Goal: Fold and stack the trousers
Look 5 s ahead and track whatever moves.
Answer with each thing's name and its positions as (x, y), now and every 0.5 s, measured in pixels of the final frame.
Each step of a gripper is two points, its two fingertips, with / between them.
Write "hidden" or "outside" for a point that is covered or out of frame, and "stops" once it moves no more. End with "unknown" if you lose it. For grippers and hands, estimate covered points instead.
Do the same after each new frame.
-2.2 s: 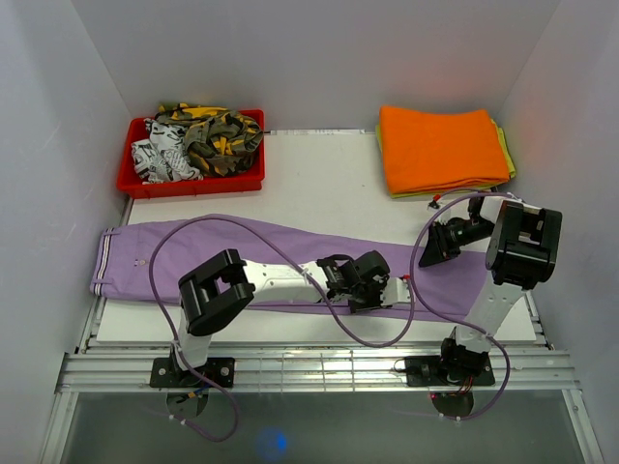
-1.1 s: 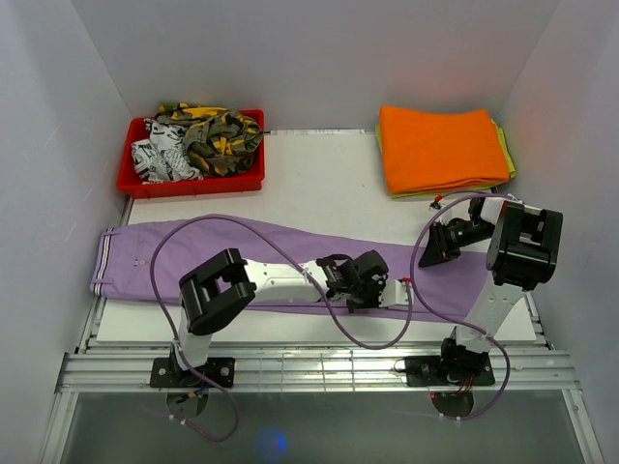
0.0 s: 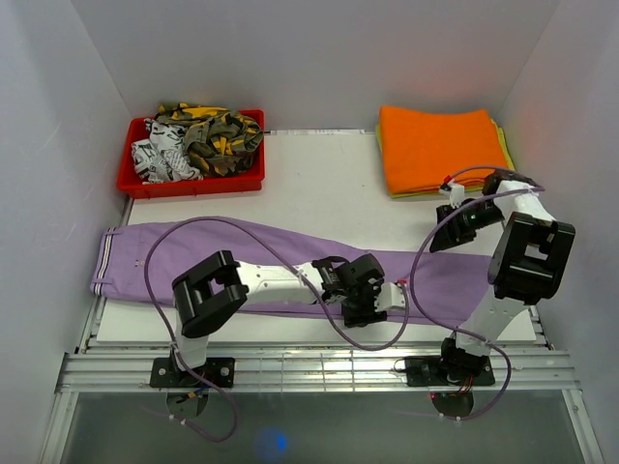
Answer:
purple trousers: (286, 273) (286, 273) (299, 270) (314, 267) (317, 266) stops
robot's left gripper: (364, 307)/(364, 325) (307, 238)/(325, 259) (213, 258)/(238, 261) (230, 254)/(251, 257) (217, 191)/(238, 203) (241, 210)/(253, 216) (250, 221)/(250, 221) (250, 239)/(250, 239) (247, 271)/(248, 272) (239, 212)/(249, 219) (238, 211)/(248, 213)
robot's right gripper: (430, 250)/(439, 249) (443, 296)/(446, 296) (476, 311)/(479, 312) (488, 245)/(498, 244) (415, 201)/(439, 183) (349, 214)/(364, 198) (324, 205)/(339, 190) (298, 205)/(307, 197) (288, 230)/(298, 222) (279, 215)/(289, 209) (274, 228)/(276, 225)

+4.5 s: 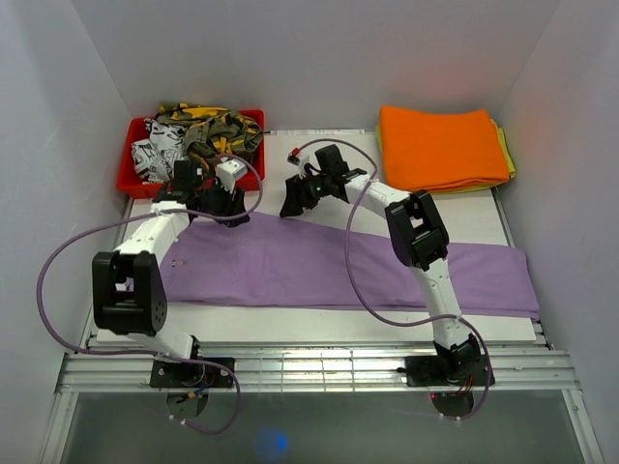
purple trousers: (321, 266) (321, 266) (321, 267) (317, 262) (309, 258) (307, 259) (307, 259) (306, 260) stops
robot's left gripper: (239, 212)/(249, 219) (238, 211)/(248, 213) (257, 213)/(257, 213) (241, 202)/(241, 202) (234, 206)/(234, 206) (235, 209)/(235, 209) (235, 212)/(235, 212) (236, 214)/(236, 214) (235, 212)/(235, 212) (234, 210)/(234, 210) (225, 203)/(235, 204)
robot's right gripper: (279, 215)/(289, 209) (274, 228)/(276, 225) (274, 239)/(275, 237) (292, 242)/(303, 226) (360, 250)/(365, 241) (367, 288)/(369, 277) (374, 288)/(376, 278) (377, 289)/(377, 289) (377, 295)/(377, 295) (378, 306)/(378, 306) (372, 304)/(374, 294)

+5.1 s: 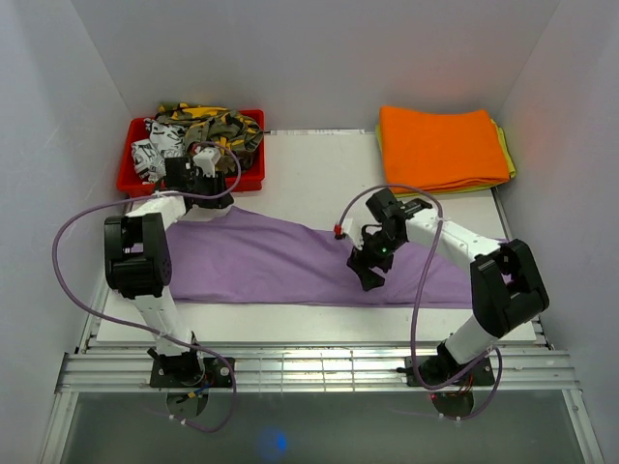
purple trousers: (303, 263) (303, 263) (303, 259) (303, 257) (303, 257) (303, 256) (299, 253) (274, 252) (260, 251) (252, 252) (249, 252)
robot's left gripper: (222, 199)/(234, 200) (208, 239)/(219, 242) (179, 264)/(192, 266) (174, 261)/(188, 261) (173, 261)/(187, 260) (175, 260)/(189, 259) (186, 250)/(200, 250) (190, 266)/(204, 266) (187, 268)/(203, 266) (200, 268)/(215, 263) (202, 267)/(216, 262)
robot's right gripper: (364, 289)/(369, 268) (375, 274)/(386, 259) (393, 260)/(409, 247) (471, 263)/(496, 263) (484, 286)/(509, 289) (488, 283)/(489, 283) (507, 263)/(507, 263) (416, 225)/(416, 225) (335, 231)/(335, 231) (295, 240)/(295, 240) (282, 251)/(282, 251)

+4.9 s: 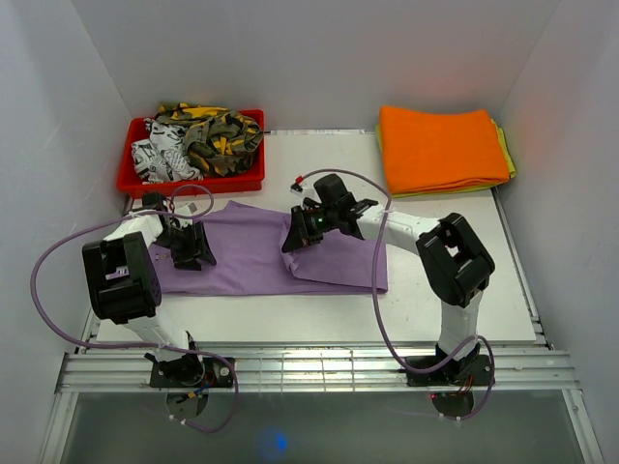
robot's left gripper: (202, 267)/(216, 262) (202, 268)/(216, 263) (203, 268)/(217, 263) (205, 266)/(219, 261) (224, 222)/(237, 218) (261, 227)/(273, 225) (265, 227)/(272, 226) (271, 229)/(271, 229) (259, 226)/(259, 226) (257, 229)/(269, 229) (268, 231)/(268, 231)
robot's right gripper: (283, 249)/(283, 249) (277, 254)/(277, 254) (274, 255)/(274, 255) (261, 255)/(271, 255) (285, 226)/(299, 223) (378, 256)/(399, 257) (372, 259)/(387, 262) (374, 259)/(382, 261) (379, 262)/(379, 262) stops

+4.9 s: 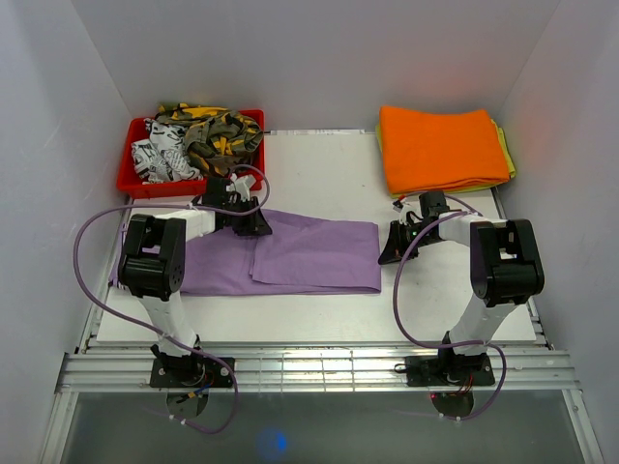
purple trousers: (247, 252) (246, 252) (246, 251) (247, 252) (299, 248) (295, 247) (282, 246) (278, 246) (290, 250) (306, 255) (309, 255)
robot's left gripper: (267, 232)/(272, 231) (259, 220)/(267, 220) (197, 219)/(212, 214) (137, 225)/(153, 214) (142, 239)/(158, 228) (173, 259)/(185, 251) (171, 260)/(184, 251) (189, 255)/(189, 255) (228, 253)/(228, 253) (245, 255)/(245, 255) (248, 253)/(248, 253)
robot's right gripper: (379, 261)/(379, 261) (378, 260)/(378, 260) (371, 251)/(383, 254) (369, 258)/(369, 258) (429, 242)/(429, 242) (411, 222)/(411, 222) (353, 212)/(353, 212) (309, 211)/(309, 211) (280, 216)/(280, 216) (268, 232)/(268, 232) (259, 233)/(259, 233)

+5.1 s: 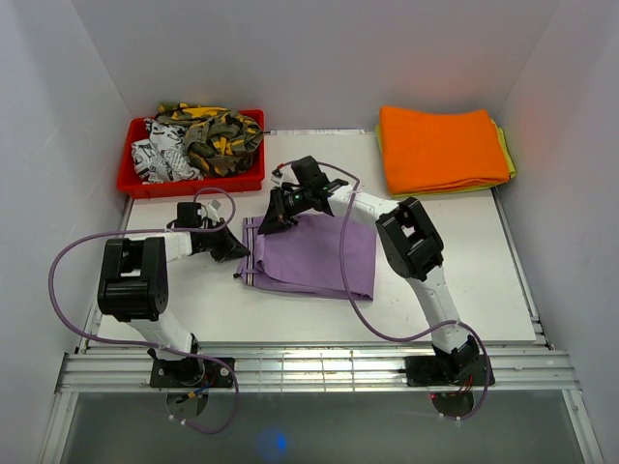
purple trousers: (309, 255) (308, 254) (308, 254) (308, 252) (308, 252) (308, 241) (308, 240) stops
robot's left gripper: (249, 253)/(249, 253) (250, 253)/(250, 253) (250, 253)/(250, 253) (205, 226)/(218, 219) (273, 230)/(281, 225) (258, 219)/(266, 214) (264, 260)/(269, 255) (245, 245)/(253, 237) (206, 229)/(221, 215) (199, 243)/(215, 226) (212, 257)/(228, 237)
robot's right gripper: (258, 233)/(258, 233) (252, 236)/(252, 236) (247, 241)/(254, 244) (267, 209)/(279, 211) (332, 268)/(345, 268) (340, 250)/(351, 249) (326, 268)/(333, 268) (328, 254)/(338, 250) (267, 263)/(277, 238) (267, 269)/(270, 252) (267, 258)/(267, 257)

